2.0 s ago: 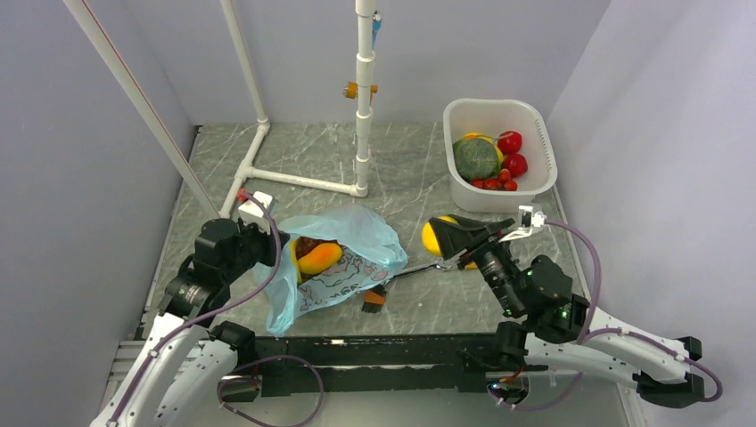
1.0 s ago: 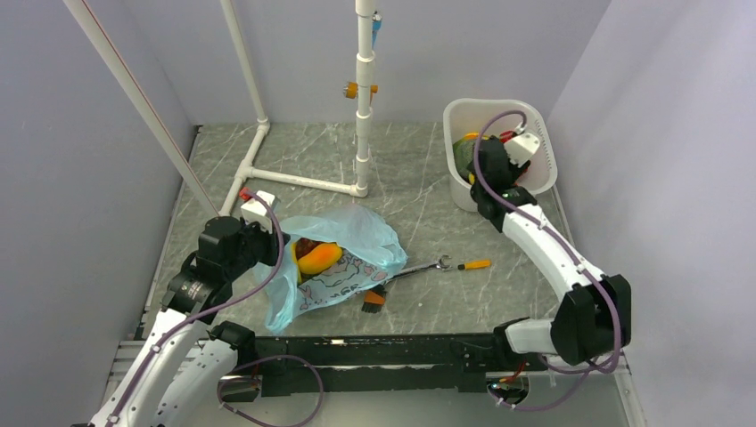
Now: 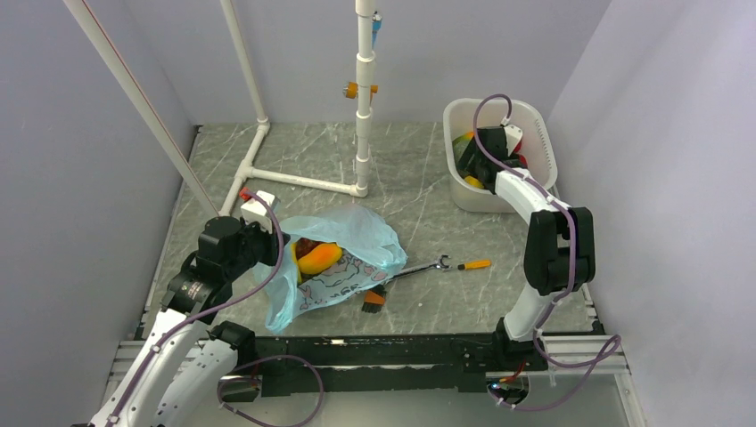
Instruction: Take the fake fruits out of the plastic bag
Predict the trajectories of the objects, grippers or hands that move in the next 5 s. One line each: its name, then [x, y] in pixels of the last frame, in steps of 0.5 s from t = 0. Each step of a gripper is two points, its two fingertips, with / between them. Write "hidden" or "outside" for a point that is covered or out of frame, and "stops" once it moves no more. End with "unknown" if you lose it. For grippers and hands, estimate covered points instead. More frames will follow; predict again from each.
robot's left gripper: [289, 236]/[289, 236] [289, 236]/[289, 236] [295, 240]/[295, 240] [302, 243]/[302, 243] [297, 239]/[297, 239] [298, 239]/[298, 239] [299, 241]/[299, 241] [292, 257]/[292, 257] stops
robot's right gripper: [468, 165]/[491, 178] [473, 153]/[501, 168] [392, 209]/[419, 205] [356, 237]/[374, 220] [320, 279]/[328, 270] [317, 266]/[329, 255] [314, 310]/[328, 292] [313, 290]/[333, 270] [304, 254]/[333, 247] [311, 249]/[340, 257] [312, 246]/[339, 255]

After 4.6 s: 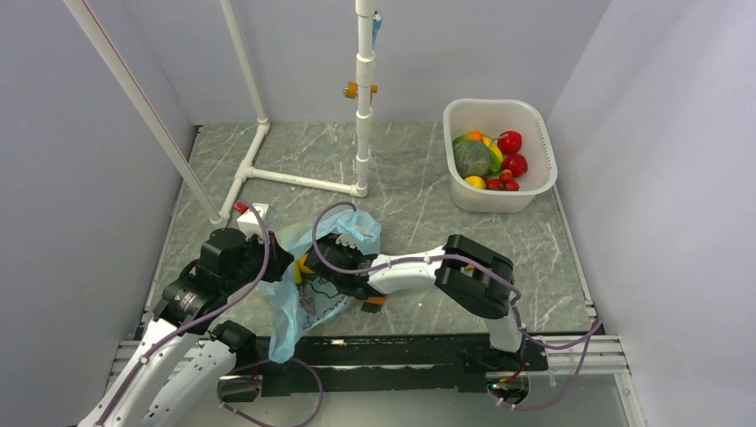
orange-yellow mango: [317, 263] [317, 265] [314, 270] [312, 288] [313, 298] [339, 256] [410, 194] [474, 171] [497, 173] [501, 179] hidden
robot's right gripper: [312, 250]/[340, 258] [315, 247]/[338, 254] [311, 250]/[333, 253] [305, 280]/[325, 274] [300, 303]/[314, 288] [308, 253]/[324, 236] [411, 176]/[435, 176] [480, 159]/[502, 171] [507, 159]/[525, 173] [504, 165]/[523, 181] [492, 158]/[521, 175]

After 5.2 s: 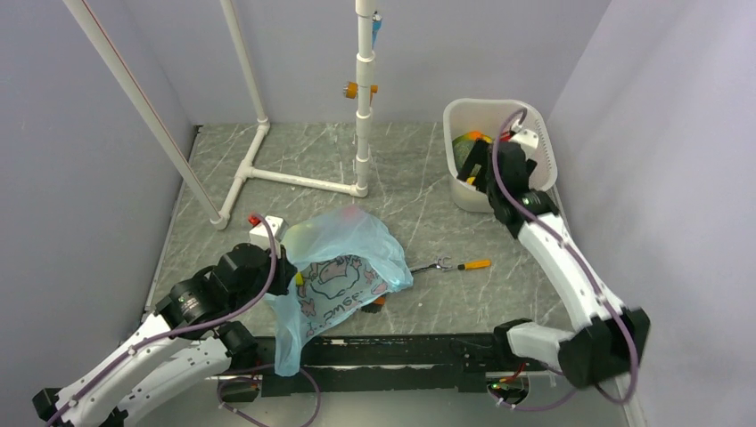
yellow banana bunch: [297, 263] [297, 263] [297, 263] [297, 263] [296, 263] [295, 261] [292, 257] [292, 255] [295, 251] [301, 250] [315, 272]
robot's left gripper: [296, 269]/[296, 269] [292, 252]/[292, 252] [288, 248]/[288, 248] [289, 248]/[289, 248] [283, 245]/[283, 245] stops
robot's right gripper: [469, 167]/[501, 180] [408, 215]/[435, 207] [349, 257]/[373, 232] [302, 277]/[324, 254] [300, 277]/[315, 266] [289, 277]/[312, 263] [272, 268]/[299, 253] [280, 263]/[296, 254] [280, 261]/[290, 255] [300, 261]/[309, 255] [316, 286]/[324, 278]

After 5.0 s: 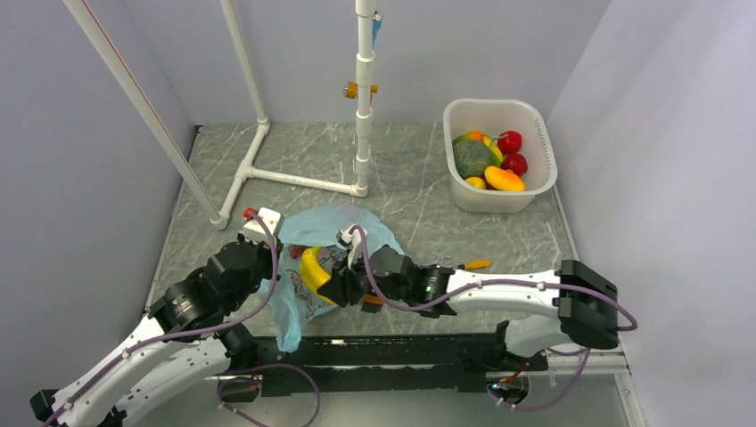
yellow banana bunch: [317, 274] [340, 265] [384, 223] [452, 171] [485, 134] [475, 129] [470, 133] stops
robot's right gripper: [318, 289]/[325, 280] [343, 281]/[348, 272] [384, 238]/[392, 230] [443, 176]/[454, 178] [479, 125]/[485, 132] [469, 117]/[475, 124] [464, 126]/[474, 137] [454, 137]/[476, 149] [411, 211]/[432, 210] [392, 244]/[409, 226] [318, 307]/[333, 283]

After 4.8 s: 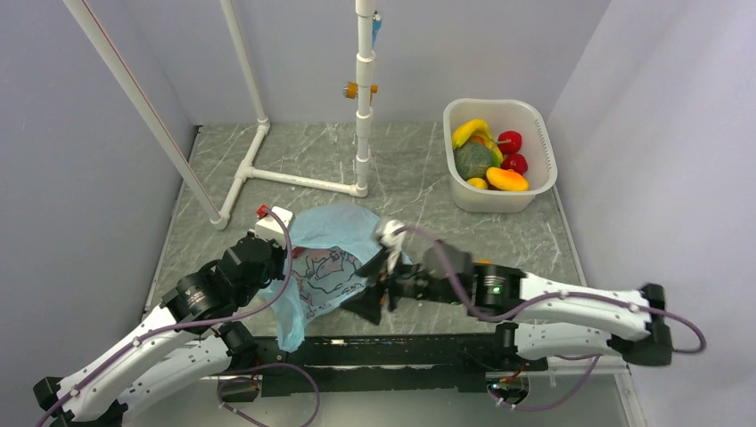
red grape bunch: [302, 245] [302, 245] hidden hidden hidden hidden [316, 236] [322, 251] [331, 252] [355, 236] [404, 213]
robot's right gripper: [341, 303]/[355, 273] [320, 285]/[335, 266] [308, 262]/[329, 242] [305, 246]/[331, 226] [300, 232]/[326, 214] [307, 227]/[317, 221] [319, 223]/[319, 222] [324, 261]/[324, 260] [336, 251]/[337, 250] [358, 231]/[359, 231] [415, 210]/[416, 210]

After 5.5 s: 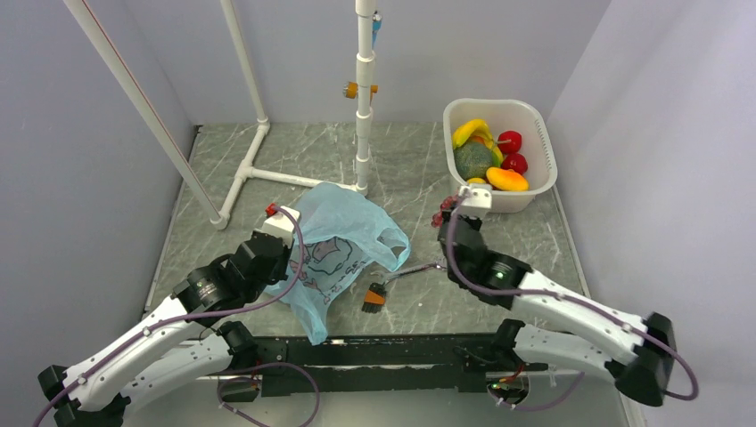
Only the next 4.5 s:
red grape bunch: [448, 210] [458, 189] hidden hidden hidden [506, 163] stops
robot's right gripper: [452, 209]/[453, 209] [464, 199]/[465, 199] [509, 141]/[510, 141] [487, 164]/[500, 171] [460, 160]/[486, 169] [398, 220]/[428, 215] [328, 275]/[351, 246] [311, 276]/[329, 257] [296, 249]/[323, 227] [301, 230]/[329, 211]

